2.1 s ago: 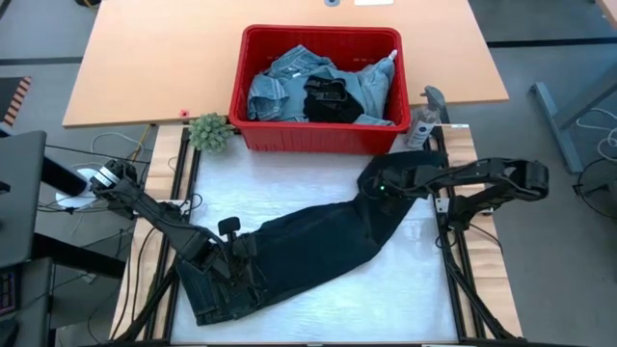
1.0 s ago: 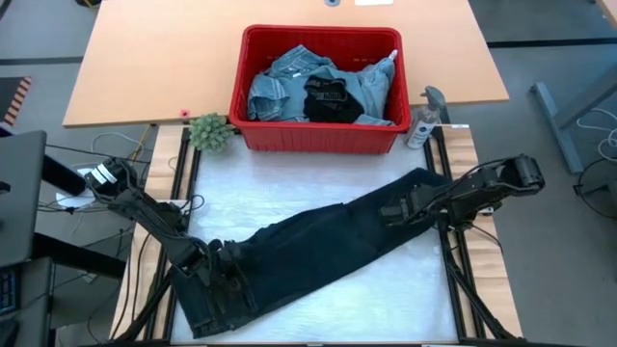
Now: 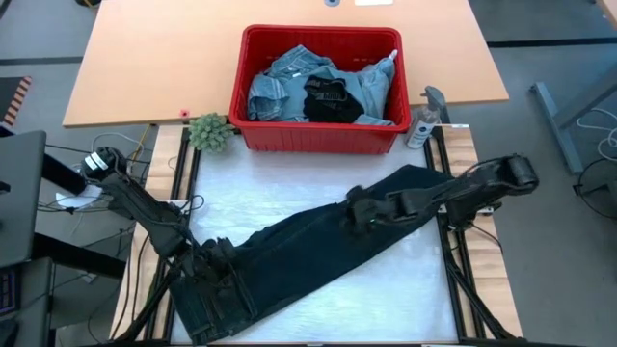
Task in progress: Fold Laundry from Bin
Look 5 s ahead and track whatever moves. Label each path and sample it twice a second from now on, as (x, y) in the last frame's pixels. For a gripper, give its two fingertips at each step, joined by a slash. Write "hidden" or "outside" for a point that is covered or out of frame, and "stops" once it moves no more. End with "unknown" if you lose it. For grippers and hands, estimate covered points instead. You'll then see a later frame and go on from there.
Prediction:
robot's left gripper: (236, 277)/(237, 277) (241, 278)/(241, 279) (228, 279)/(228, 280) (214, 298)/(214, 305) (254, 276)/(255, 283) (277, 294)/(277, 299) (256, 307)/(256, 308) (257, 299)/(257, 299) (270, 269)/(270, 269) (274, 272)/(274, 272) (266, 268)/(266, 268)
robot's right gripper: (337, 212)/(337, 211) (332, 227)/(333, 226) (331, 228)/(332, 227) (332, 228)/(332, 227) (332, 230)/(332, 229) (332, 231)/(332, 230) (334, 231)/(335, 231) (329, 212)/(330, 211) (331, 243)/(331, 243) (330, 254)/(331, 253) (344, 226)/(344, 225)

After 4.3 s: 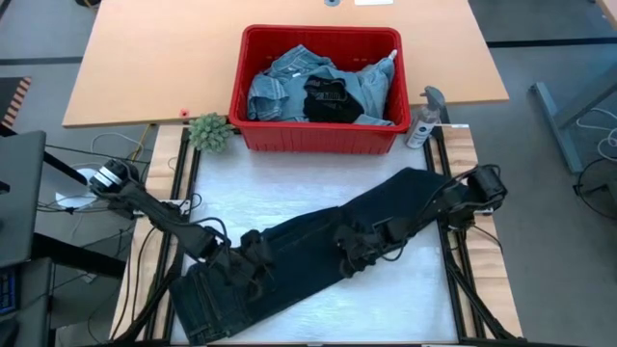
robot's left gripper: (277, 270)/(277, 270) (268, 271)/(268, 271) (265, 266)/(265, 266) (265, 265)/(265, 265) (266, 263)/(266, 263) (266, 263)/(266, 263) (273, 255)/(273, 255) (279, 231)/(279, 235) (284, 207)/(286, 212) (279, 211)/(282, 216) (273, 213)/(276, 218)
robot's right gripper: (333, 255)/(333, 255) (333, 233)/(334, 230) (345, 225)/(345, 224) (342, 213)/(343, 212) (343, 234)/(344, 231) (337, 234)/(338, 231) (354, 208)/(355, 204) (410, 185)/(420, 183) (403, 175)/(414, 174) (397, 172)/(408, 170) (397, 172)/(408, 170)

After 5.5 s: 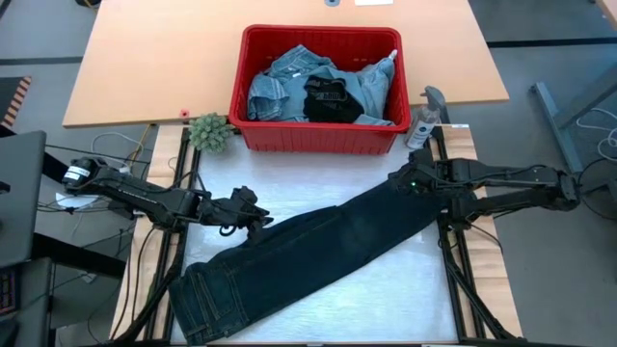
robot's right gripper: (397, 172)/(407, 169) (397, 172)/(407, 170) (397, 172)/(407, 170) (395, 173)/(406, 171) (394, 172)/(404, 170) (392, 172)/(403, 169) (391, 171)/(401, 168) (391, 168)/(402, 165) (383, 167)/(393, 164) (392, 183)/(402, 183) (359, 192)/(367, 188)

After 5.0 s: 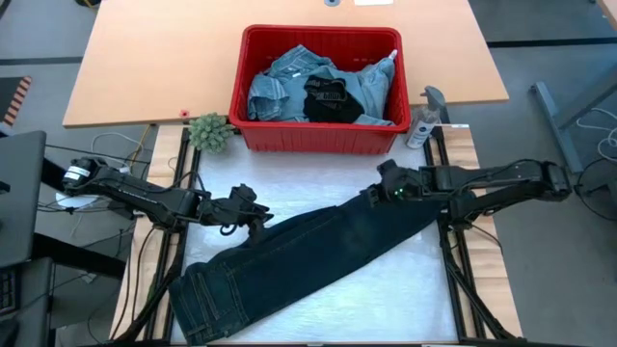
robot's left gripper: (271, 209)/(274, 215) (271, 210)/(275, 215) (271, 185)/(275, 187) (295, 178)/(297, 184) (312, 187)/(310, 194) (309, 185)/(306, 192) (308, 187)/(307, 194) (303, 236)/(302, 242) (313, 254)/(313, 256) (321, 253)/(321, 253) (324, 239)/(324, 239)
robot's right gripper: (359, 192)/(367, 188) (359, 189)/(366, 186) (375, 175)/(382, 172) (421, 181)/(433, 183) (418, 174)/(433, 178) (413, 174)/(426, 179) (414, 190)/(416, 190) (399, 186)/(400, 187) (388, 177)/(389, 177) (381, 175)/(382, 175) (380, 163)/(381, 163)

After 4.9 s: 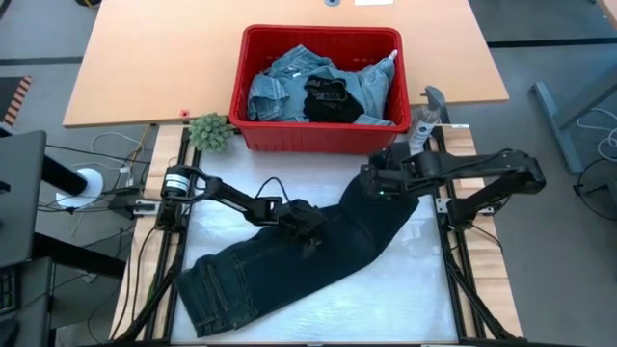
dark blue jeans: (298, 251) (288, 247) (282, 251) (278, 254) (276, 256) (274, 259) stops
robot's left gripper: (325, 243)/(325, 243) (325, 229)/(325, 229) (326, 225)/(326, 225) (313, 209)/(313, 209) (265, 202)/(265, 202) (253, 208)/(253, 208) (254, 211)/(254, 211) (256, 211)/(256, 211) (263, 217)/(262, 224) (266, 210)/(265, 219) (265, 206)/(265, 214)
robot's right gripper: (381, 165)/(381, 165) (360, 171)/(360, 171) (336, 184)/(337, 184) (331, 191)/(332, 191) (321, 194)/(322, 194) (290, 225)/(291, 225) (281, 236)/(288, 229) (332, 221)/(344, 215) (323, 224)/(337, 217) (317, 221)/(329, 215) (302, 225)/(303, 224)

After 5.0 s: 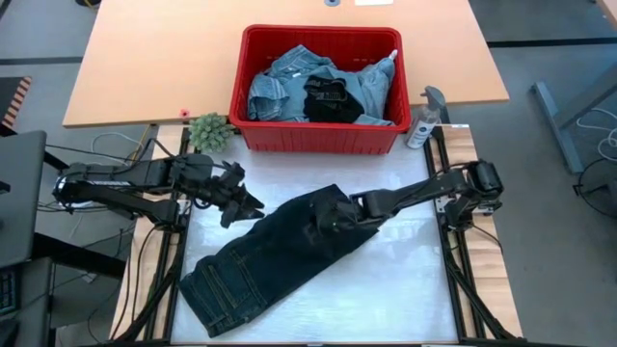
dark blue jeans: (274, 260) (274, 261) (275, 262) (276, 262) (276, 262) (276, 262) (275, 261) (271, 262) (269, 262) (260, 262) (251, 261)
robot's left gripper: (265, 206)/(265, 214) (265, 205)/(266, 214) (258, 218)/(258, 227) (266, 249)/(262, 264) (285, 251)/(278, 264) (284, 256)/(277, 264) (271, 252)/(271, 252) (251, 250)/(251, 251) (248, 246)/(247, 247) (229, 251)/(226, 255) (221, 244)/(215, 256)
robot's right gripper: (302, 225)/(303, 224) (281, 279)/(281, 274) (298, 268)/(298, 256) (328, 238)/(330, 226) (342, 238)/(344, 227) (344, 246)/(347, 235) (344, 244)/(347, 233) (345, 242)/(348, 231) (346, 240)/(349, 229) stops

